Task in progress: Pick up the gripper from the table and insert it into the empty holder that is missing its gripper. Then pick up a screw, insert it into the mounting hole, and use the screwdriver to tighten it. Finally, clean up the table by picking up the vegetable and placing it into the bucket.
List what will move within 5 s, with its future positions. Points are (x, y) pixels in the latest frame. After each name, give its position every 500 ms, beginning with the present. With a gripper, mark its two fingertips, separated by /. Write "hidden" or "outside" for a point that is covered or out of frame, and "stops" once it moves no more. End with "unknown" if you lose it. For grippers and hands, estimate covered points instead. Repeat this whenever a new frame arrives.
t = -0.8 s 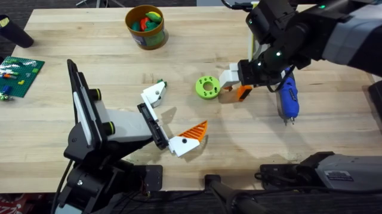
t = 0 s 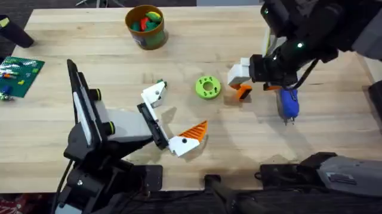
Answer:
orange gripper finger piece: (244, 93) (244, 93) (244, 93) (244, 93) (244, 93) (244, 93) (242, 93) (242, 93) (241, 71) (232, 51) (223, 46)
robot's left gripper: (187, 91)/(206, 121) (187, 91)/(206, 121) (187, 91)/(206, 121) (194, 100)/(209, 133) (196, 103)/(210, 137) stops
robot's right gripper: (236, 87)/(263, 88) (235, 87)/(262, 92) (233, 92)/(259, 96) (233, 92)/(259, 96) (232, 91)/(257, 95) (238, 92)/(253, 93) (243, 91)/(247, 91) (245, 91)/(245, 91) (246, 73)/(246, 73) (241, 42)/(241, 42) (227, 48)/(227, 48)

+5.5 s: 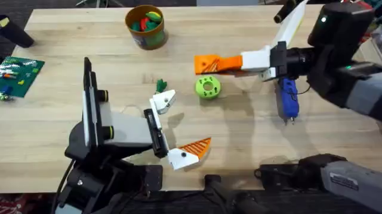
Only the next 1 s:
orange gripper finger piece: (211, 65) (210, 86) (203, 100)
robot's right gripper: (219, 66)/(219, 66) (220, 85)/(220, 85) (212, 100)/(212, 100)

